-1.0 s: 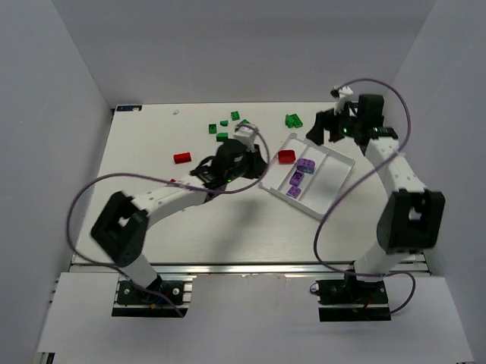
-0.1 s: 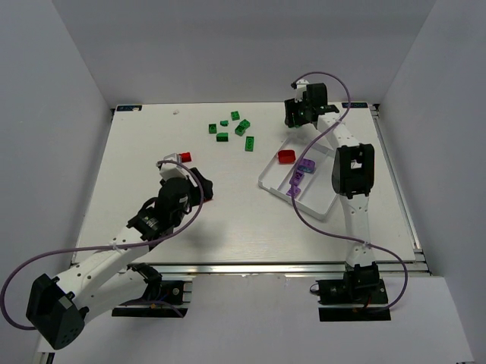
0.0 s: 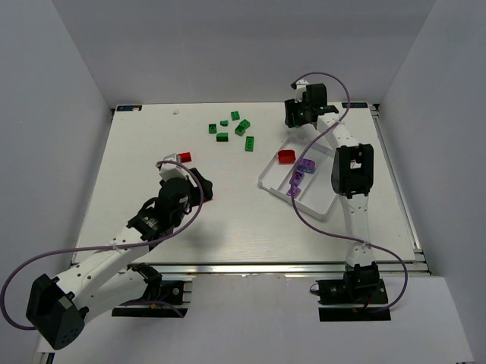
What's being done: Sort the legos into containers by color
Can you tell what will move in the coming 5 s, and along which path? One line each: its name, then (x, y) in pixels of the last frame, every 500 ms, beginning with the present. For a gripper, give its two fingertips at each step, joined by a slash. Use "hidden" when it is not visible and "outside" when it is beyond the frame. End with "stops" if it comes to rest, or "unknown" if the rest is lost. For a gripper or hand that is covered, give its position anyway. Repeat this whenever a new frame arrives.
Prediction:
green square lego brick: hidden hidden hidden (284, 119) (304, 135) (323, 170) (326, 187) stops
robot's left gripper: (192, 188)/(210, 182) (191, 188)/(209, 182) (190, 189)/(209, 182) (190, 186)/(209, 180) (192, 183)/(211, 175) (196, 185)/(214, 177) (195, 190)/(214, 182) (199, 178)/(222, 179) (192, 186)/(208, 199) (197, 190)/(209, 204) (202, 193)/(207, 199)
robot's right gripper: (286, 122)/(298, 119) (284, 126)/(295, 122) (287, 124)/(292, 122) (283, 121)/(288, 119) (307, 145)/(312, 141) (328, 180)/(333, 177) (323, 186)/(335, 180) (322, 175)/(334, 160) (315, 183)/(319, 169) stops

